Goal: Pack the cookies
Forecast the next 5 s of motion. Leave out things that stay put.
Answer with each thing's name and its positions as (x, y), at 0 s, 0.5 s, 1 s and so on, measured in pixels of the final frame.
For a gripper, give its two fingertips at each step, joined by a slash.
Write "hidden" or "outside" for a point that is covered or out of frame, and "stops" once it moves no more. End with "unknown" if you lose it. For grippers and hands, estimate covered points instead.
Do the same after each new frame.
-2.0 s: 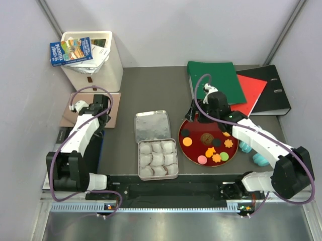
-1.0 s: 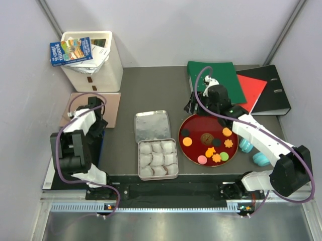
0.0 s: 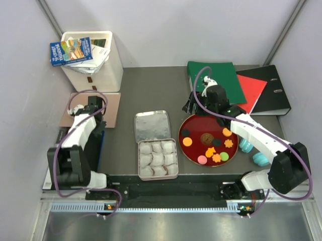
metal tongs: hidden hidden hidden (140, 124) (140, 126) (140, 126) (140, 126) (140, 126) (140, 123) (142, 117) (143, 115)
robot's left gripper: (96, 135)/(99, 131) (114, 131)/(117, 129) (120, 135)/(124, 135) (117, 134)/(133, 131) (124, 125)/(140, 124) (123, 123)/(140, 122) (128, 120)/(144, 121) (125, 125)/(141, 127) (122, 128)/(138, 129) (129, 124)/(143, 124) (130, 123)/(145, 123)
robot's right gripper: (183, 109)/(195, 110) (182, 106)/(194, 107) (186, 109)/(198, 110) (186, 110)/(199, 111) (188, 113)/(200, 114) (188, 113)/(200, 114) (188, 115)/(200, 116) (189, 118)/(201, 120) (190, 120)/(202, 121) stops

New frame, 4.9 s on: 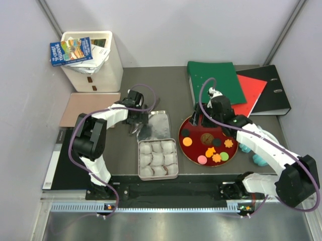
metal tongs: (144, 115) (140, 113) (141, 112) (135, 111) (129, 100) (161, 123) (177, 140) (198, 145) (201, 146) (202, 147) (200, 150)
robot's left gripper: (130, 123)/(145, 123) (127, 118)/(142, 116) (133, 115)/(145, 114) (133, 116)/(137, 115) (128, 102)/(133, 102) (159, 125)/(164, 127) (172, 142)/(176, 145) (188, 144)/(195, 149) (196, 142)/(204, 149) (196, 142)/(204, 149) (193, 147)/(200, 154)
robot's right gripper: (190, 121)/(202, 122) (189, 120)/(201, 121) (189, 121)/(202, 122) (189, 121)/(202, 122) (188, 117)/(200, 117) (199, 112)/(215, 114) (217, 114)/(236, 119) (224, 119)/(243, 124) (225, 121)/(244, 126) stops

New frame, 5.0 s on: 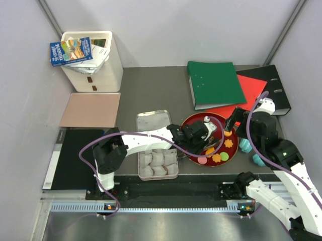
metal tongs: (200, 150) (200, 150) (197, 149) (182, 140) (158, 135) (153, 145) (152, 151) (156, 152) (171, 151) (177, 152) (178, 151)
black sandwich cookie: (217, 143) (217, 143) (215, 142) hidden (167, 118) (166, 132) (167, 141) (168, 148) hidden hidden hidden
robot's left gripper: (193, 147)/(200, 154) (193, 147)/(201, 155) (191, 149)/(196, 154) (189, 133)/(194, 138) (153, 135)/(160, 137) (148, 147)/(154, 149) (148, 154)/(154, 157) (149, 153)/(158, 157) (166, 144)/(175, 150) (172, 149)/(180, 155) (171, 148)/(180, 155)
robot's right gripper: (227, 120)/(246, 125) (226, 120)/(245, 125) (226, 119)/(245, 125) (224, 117)/(243, 122) (219, 116)/(237, 121) (213, 120)/(231, 124) (213, 121)/(231, 125) (213, 121)/(231, 125) (214, 121)/(232, 125) (218, 122)/(236, 127) (218, 123)/(236, 127)

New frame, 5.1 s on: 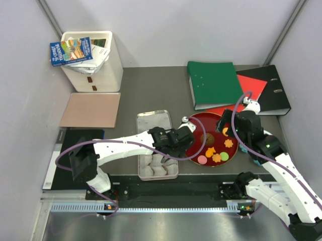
metal tongs: (178, 151) (177, 150) (162, 141) (143, 147) (145, 155) (146, 155) (156, 152) (188, 147) (194, 152) (192, 155) (190, 156)
round orange cookie: hidden hidden (173, 127) (155, 133) (156, 142) (156, 146) (156, 148) (156, 148) (156, 148) hidden hidden
robot's left gripper: (171, 149)/(179, 155) (171, 149)/(177, 153) (153, 134)/(160, 137) (138, 149)/(144, 152) (138, 157)/(145, 160) (138, 154)/(147, 158) (144, 145)/(153, 150) (182, 145)/(190, 152) (191, 150)/(197, 156) (187, 154)/(192, 161) (185, 156)/(189, 160)

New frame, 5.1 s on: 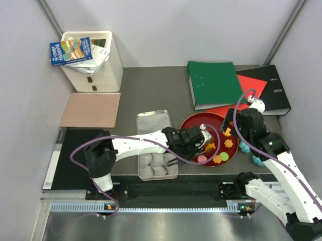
metal tongs: (190, 156) (178, 147) (157, 144) (146, 155) (144, 159) (142, 161) (145, 158) (161, 147) (193, 142) (210, 137) (214, 136)
orange fish-shaped cookie: (210, 147) (195, 137) (175, 129) (163, 145) (162, 150) (159, 152) (163, 156) stops
robot's left gripper: (185, 155)/(189, 160) (177, 143)/(181, 148) (152, 142)/(157, 146) (141, 156)/(146, 160) (139, 160)/(145, 164) (136, 163)/(141, 167) (134, 160)/(144, 166) (151, 145)/(160, 152) (184, 140)/(192, 149) (202, 134)/(211, 141) (210, 135)/(218, 142)
robot's right gripper: (223, 123)/(242, 128) (222, 123)/(241, 128) (217, 122)/(235, 127) (214, 121)/(232, 126) (213, 122)/(231, 127) (213, 123)/(230, 127) (213, 123)/(230, 128) (215, 124)/(232, 129) (220, 126)/(239, 131) (227, 119)/(246, 126) (234, 117)/(252, 125)

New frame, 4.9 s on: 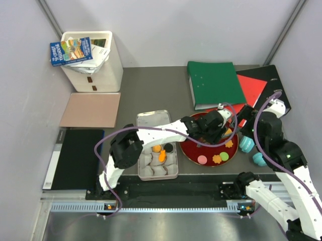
metal tongs: (215, 135) (211, 141) (209, 140) (202, 136) (180, 128) (152, 134) (146, 145) (137, 156) (135, 157) (136, 153) (136, 152)
round orange cookie: (227, 132) (226, 131) (224, 130) (217, 125) (194, 114) (164, 117) (156, 131) (147, 143) (143, 145) hidden hidden
robot's left gripper: (211, 135)/(218, 141) (203, 140)/(211, 146) (204, 140)/(209, 145) (197, 136)/(202, 140) (177, 127)/(183, 131) (137, 138)/(145, 140) (139, 146)/(147, 147) (130, 160)/(138, 160) (129, 158)/(136, 158) (129, 154)/(137, 155) (128, 154)/(138, 155)
robot's right gripper: (234, 117)/(252, 125) (234, 117)/(253, 125) (234, 117)/(252, 125) (233, 116)/(251, 124) (227, 112)/(245, 120) (219, 117)/(236, 124) (217, 120)/(234, 127) (216, 123)/(233, 129) stops

